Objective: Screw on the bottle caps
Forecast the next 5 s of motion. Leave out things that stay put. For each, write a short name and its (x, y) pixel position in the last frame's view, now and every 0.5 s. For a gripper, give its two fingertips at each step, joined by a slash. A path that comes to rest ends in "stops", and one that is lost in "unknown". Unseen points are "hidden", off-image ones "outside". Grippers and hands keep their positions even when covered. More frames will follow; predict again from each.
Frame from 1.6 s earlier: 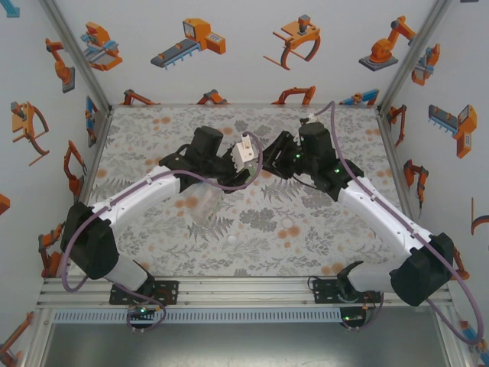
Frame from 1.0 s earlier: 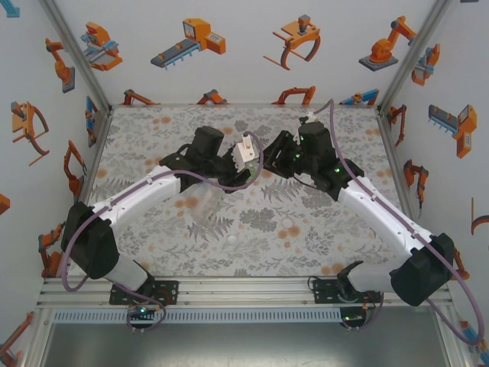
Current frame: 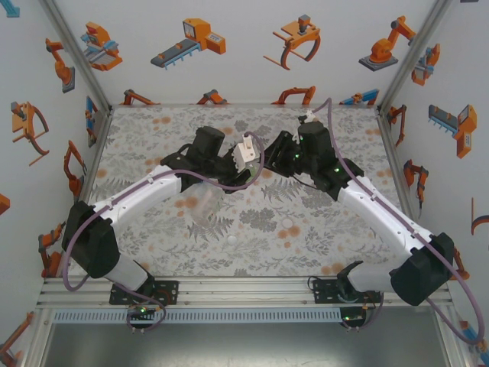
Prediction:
small bottle with green label: (248, 172) (265, 177) (282, 183) (292, 185) (292, 185) (293, 180) (293, 165) (295, 148) (296, 141) stops
robot's left gripper: (251, 167)/(256, 180) (254, 158)/(261, 181) (246, 149)/(257, 171) (241, 148)/(252, 168) (236, 153)/(247, 173) (232, 155)/(245, 174) (228, 156)/(241, 175) (225, 156)/(239, 174) (224, 155)/(239, 173) (224, 155)/(239, 173) (217, 153)/(233, 170)
robot's right gripper: (263, 147)/(271, 153) (270, 149)/(273, 150) (279, 150)/(283, 152) (290, 152)/(307, 157) (286, 165)/(302, 168) (288, 165)/(301, 167) (289, 137)/(302, 137) (288, 123)/(301, 120) (291, 127)/(304, 124) (291, 129)/(306, 126) (292, 129)/(310, 126)

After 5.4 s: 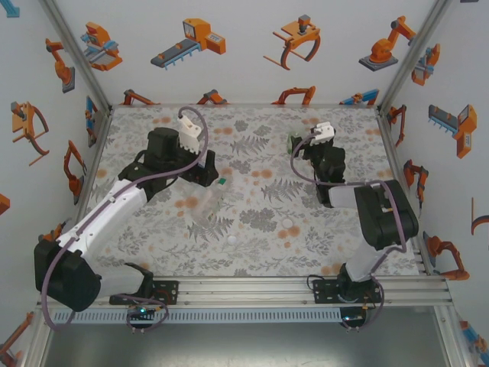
large clear bottle with white and green label: (210, 199) (210, 199) (210, 199) (210, 199) (210, 199) (209, 199) (212, 191) (226, 186) (234, 183) stops
robot's left gripper: (199, 153)/(219, 162) (197, 165)/(217, 167) (201, 191)/(222, 194) (201, 186)/(222, 190) (203, 193)/(223, 198) (205, 195)/(220, 200) (210, 189)/(224, 193) (232, 178)/(241, 187) (239, 176)/(242, 187) stops
robot's right gripper: (297, 130)/(316, 126) (297, 141)/(316, 135) (296, 153)/(314, 148) (296, 157)/(313, 153) (296, 161)/(314, 156) (298, 165)/(315, 161) (280, 172)/(295, 169) (253, 157)/(265, 154) (241, 145)/(244, 140) (239, 141)/(242, 135) (238, 142)/(244, 135)

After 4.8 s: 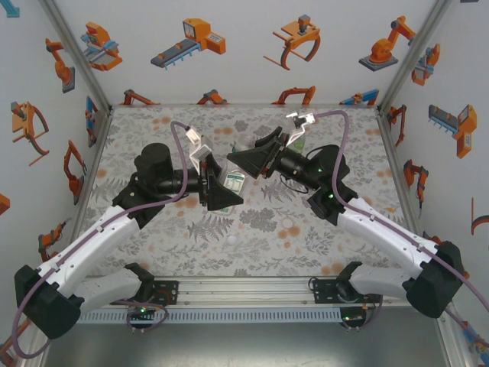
large clear bottle with white and green label: (232, 180) (232, 182) (232, 183) (229, 185) (226, 183) (213, 177) (210, 177) (202, 173) (194, 171) stops
white bottle cap: (287, 223) (287, 223) (287, 223) (287, 223) (287, 223) (287, 223) (287, 223) (287, 223) (287, 223) (282, 221) (267, 215)
robot's left gripper: (239, 175)/(241, 186) (238, 177)/(240, 189) (238, 178)/(240, 192) (238, 180)/(241, 193) (234, 181)/(238, 192) (215, 171)/(221, 182) (219, 177)/(223, 188) (203, 172)/(213, 183) (192, 170)/(204, 180) stops
robot's right gripper: (239, 140)/(242, 135) (239, 142)/(245, 134) (237, 142)/(241, 135) (228, 144)/(233, 138) (232, 147)/(241, 138) (256, 153)/(271, 143) (264, 185)/(278, 180) (282, 202)/(297, 201) (282, 210)/(296, 210) (280, 211)/(291, 211) (261, 202)/(271, 201)

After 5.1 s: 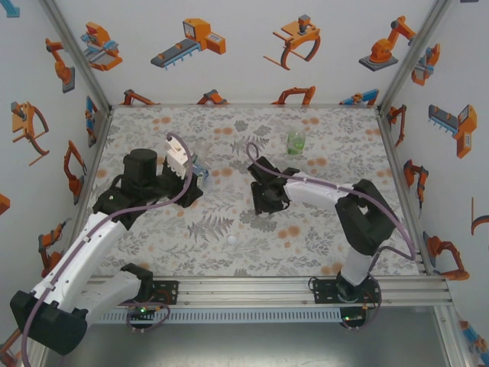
robot's right gripper: (256, 202)/(266, 201) (252, 203)/(264, 202) (250, 203)/(262, 201) (250, 203)/(263, 202) (250, 204)/(263, 202) (252, 206)/(262, 205) (251, 205)/(255, 205) (263, 204)/(272, 207) (261, 194)/(274, 195) (252, 204)/(265, 203) (252, 207)/(264, 205)

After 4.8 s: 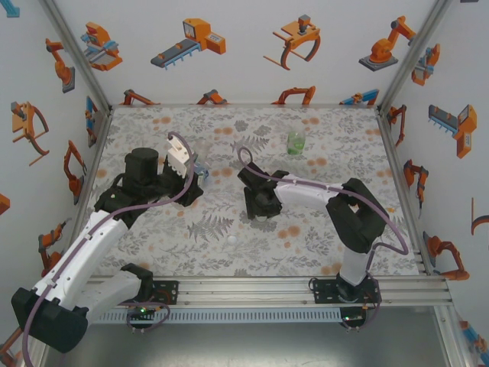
large clear bottle with white and green label: (192, 170) (191, 169) (190, 169) (189, 169) (198, 179) (206, 188) (210, 195) (212, 199) (212, 205) stops
white bottle cap: (261, 216) (261, 216) (260, 216) (260, 216) hidden hidden hidden (254, 197) (242, 196) (244, 203) (243, 203)
robot's left gripper: (193, 169)/(205, 179) (193, 169)/(205, 179) (192, 168)/(204, 178) (191, 168)/(203, 178) (196, 169)/(207, 180) (211, 181)/(218, 194) (219, 192)/(222, 209) (219, 197)/(221, 214) (222, 205)/(223, 222) stops
robot's right gripper: (252, 206)/(265, 205) (252, 206)/(264, 205) (251, 204)/(263, 203) (252, 206)/(264, 205) (252, 204)/(263, 203) (251, 194)/(261, 190) (252, 187)/(260, 178) (246, 196)/(250, 183) (235, 196)/(237, 182) (237, 204)/(238, 190) (233, 204)/(235, 191)

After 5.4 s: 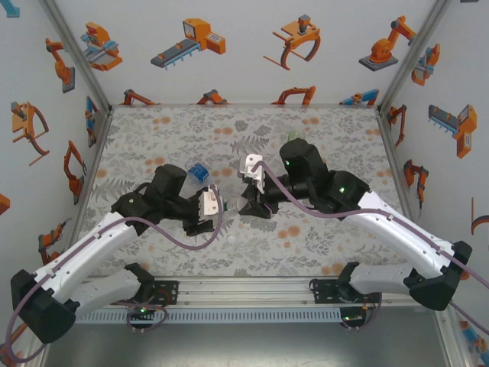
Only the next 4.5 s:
robot's left gripper: (222, 208)/(222, 225) (223, 209)/(223, 227) (222, 211)/(222, 229) (222, 213)/(221, 231) (222, 216)/(221, 233) (224, 207)/(225, 224) (225, 204)/(228, 220) (233, 197)/(234, 214) (232, 203)/(232, 221) (228, 208)/(226, 226)
robot's right gripper: (233, 204)/(235, 191) (234, 208)/(234, 194) (233, 211)/(232, 197) (233, 215)/(231, 201) (233, 219)/(230, 204) (233, 192)/(241, 185) (245, 179)/(252, 184) (249, 172)/(265, 174) (256, 190)/(266, 172) (245, 212)/(246, 189)

